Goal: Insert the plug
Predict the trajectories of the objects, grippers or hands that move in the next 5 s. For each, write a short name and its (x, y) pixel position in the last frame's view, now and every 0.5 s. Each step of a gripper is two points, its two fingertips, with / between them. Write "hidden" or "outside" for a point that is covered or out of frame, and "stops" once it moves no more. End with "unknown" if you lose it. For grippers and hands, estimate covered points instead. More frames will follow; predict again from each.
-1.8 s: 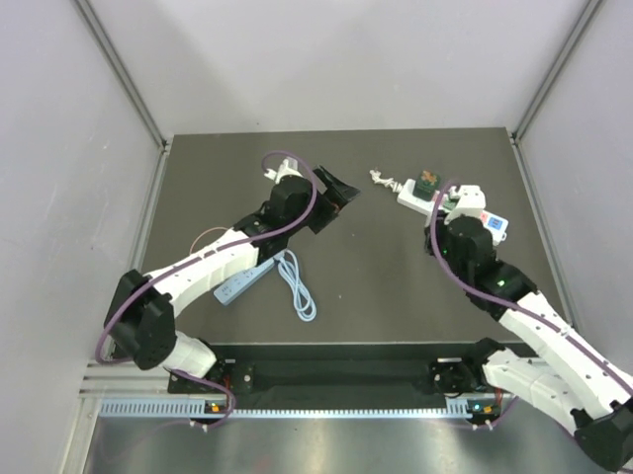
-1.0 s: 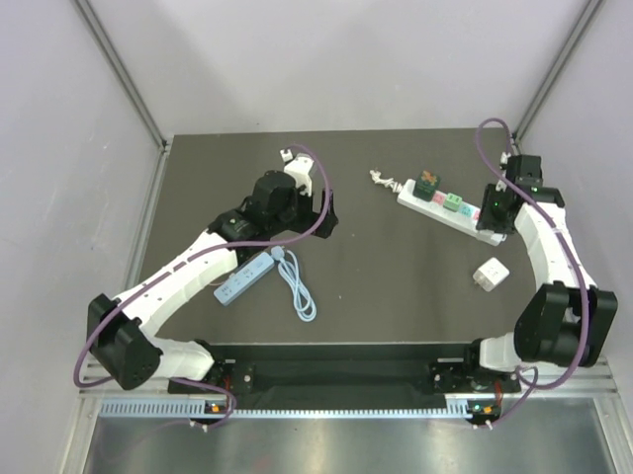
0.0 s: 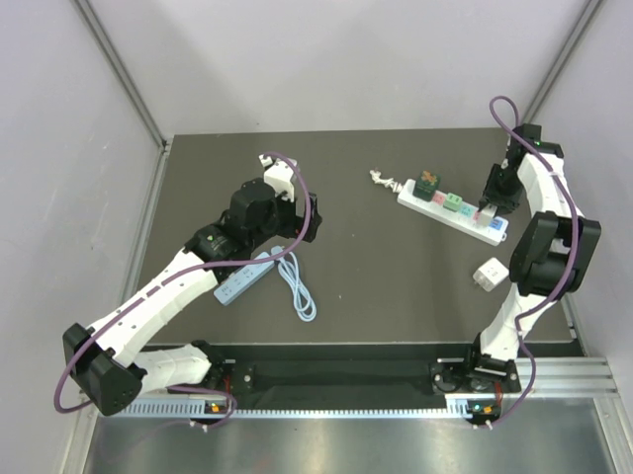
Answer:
white charger block: (487, 214) (482, 216) (485, 214) (485, 214) (485, 210) (478, 210) (385, 227) (366, 235) (358, 238) (361, 235) (373, 223)
robot's left gripper: (287, 208)/(320, 218) (284, 208)/(317, 218) (281, 206)/(315, 217) (278, 205)/(313, 215) (275, 204)/(310, 213) (275, 204)/(310, 213) (302, 194)/(325, 202) (338, 214)/(341, 227) (357, 230)/(357, 235) (360, 224)/(361, 227) (359, 211)/(362, 219)
robot's right gripper: (482, 212)/(492, 215) (477, 215)/(487, 219) (481, 211)/(490, 215) (480, 212)/(490, 216) (476, 214)/(486, 218) (474, 212)/(483, 215) (389, 229)/(396, 226) (359, 250)/(361, 243) (358, 248)/(358, 241) (354, 239)/(356, 232) (357, 229)/(359, 224)

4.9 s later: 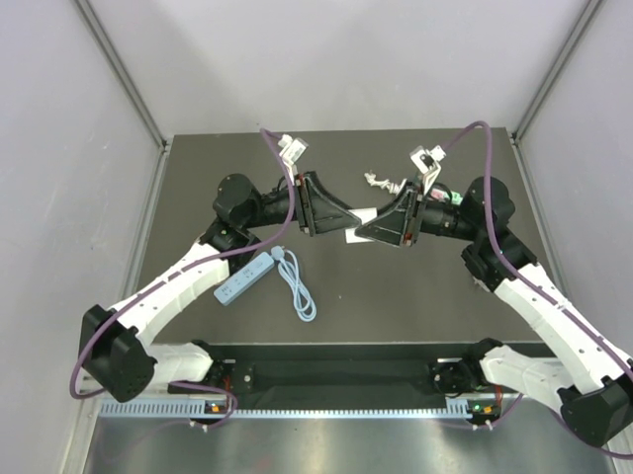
white charger block: (362, 225) (419, 213) (475, 200) (486, 205) (484, 206) (482, 209) (482, 209) (481, 210) (481, 211) (481, 210) (482, 205)
robot's left gripper: (360, 214)/(361, 219) (326, 181)/(350, 186) (284, 213)/(316, 222) (271, 219)/(304, 230) (268, 218)/(302, 229) (267, 217)/(300, 228) stops
robot's right gripper: (356, 229)/(357, 224) (405, 212)/(414, 211) (471, 197)/(482, 198) (481, 205)/(491, 207) (480, 205)/(490, 207) (476, 211)/(486, 213) (477, 210)/(487, 212) (477, 210)/(487, 212) (476, 214)/(485, 216) (475, 215)/(485, 217) (476, 187)/(497, 192)

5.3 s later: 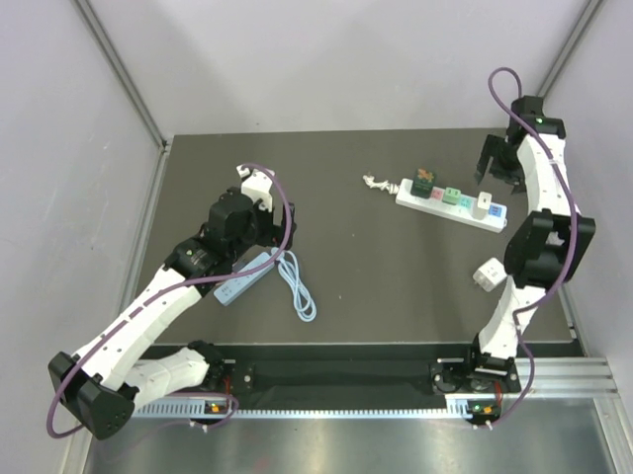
white cube adapter with orange picture: (491, 275) (491, 275) (491, 275) (473, 268) (428, 252) (404, 251) (396, 260) (384, 261) hidden (367, 265) (356, 260)
robot's left gripper: (260, 215)/(295, 225) (253, 213)/(289, 220) (256, 213)/(291, 221) (261, 215)/(295, 223) (295, 234)/(321, 241) (316, 236)/(337, 242) (300, 228)/(326, 233) (286, 230)/(314, 236) (284, 231)/(311, 239) (283, 227)/(307, 242) (314, 225)/(324, 262)
robot's right gripper: (481, 184)/(512, 192) (491, 240)/(521, 256) (486, 263)/(510, 282) (464, 261)/(482, 272) (410, 247)/(426, 253) (392, 247)/(405, 250) (380, 261)/(398, 264) (368, 267)/(399, 265) (361, 270)/(392, 265) (365, 273)/(384, 268) (353, 286)/(359, 278)

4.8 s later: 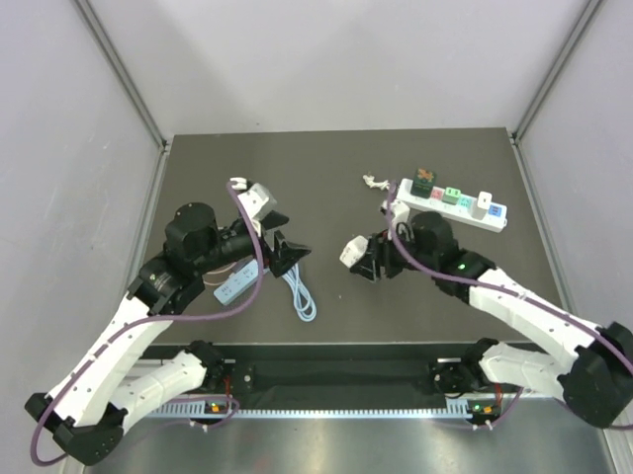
white cube adapter with orange picture: (356, 253) (356, 271) (350, 286) (340, 286) (333, 282) (330, 282) (335, 259) (314, 227) (278, 228) (250, 254) (227, 276)
robot's left gripper: (290, 220)/(312, 248) (320, 236)/(321, 280) (340, 247)/(332, 288) (340, 260)/(328, 304) (340, 266)/(329, 305) (339, 271)/(330, 301) (336, 252)/(335, 282) (313, 237)/(331, 246) (261, 221)/(283, 210) (238, 263)/(257, 248) (220, 286)/(238, 270)
robot's right gripper: (352, 269)/(365, 261) (356, 292)/(354, 285) (353, 300)/(347, 295) (348, 304)/(342, 300) (337, 298)/(332, 295) (334, 298)/(329, 296) (340, 279)/(330, 277) (374, 245)/(373, 241) (372, 252)/(384, 251) (375, 254)/(387, 251) (378, 257)/(390, 252)

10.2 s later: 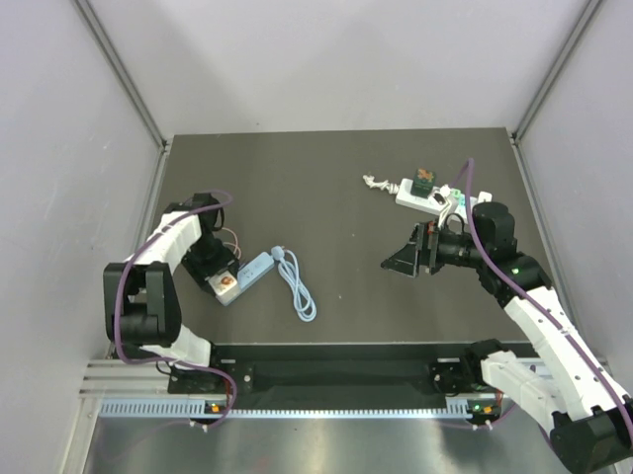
pink cable with grey plug: (215, 255) (215, 255) (215, 255) (215, 255) (215, 255) (215, 255) (215, 255) (221, 246) (280, 210) (339, 219) (346, 275)
robot's left gripper: (216, 297)/(235, 284) (215, 295)/(234, 282) (207, 289)/(235, 272) (204, 256)/(224, 242) (225, 283)/(225, 283) (203, 246)/(227, 232) (223, 244)/(241, 237) (237, 235)/(237, 235) (302, 182)/(302, 182) (358, 186)/(358, 186) (348, 296)/(350, 296)
robot's right gripper: (382, 263)/(398, 256) (383, 264)/(399, 258) (386, 262)/(403, 254) (387, 262)/(404, 253) (387, 263)/(404, 254) (388, 264)/(406, 255) (392, 263)/(412, 254) (392, 260)/(414, 253) (396, 256)/(422, 250) (405, 249)/(433, 244) (416, 256)/(447, 259)

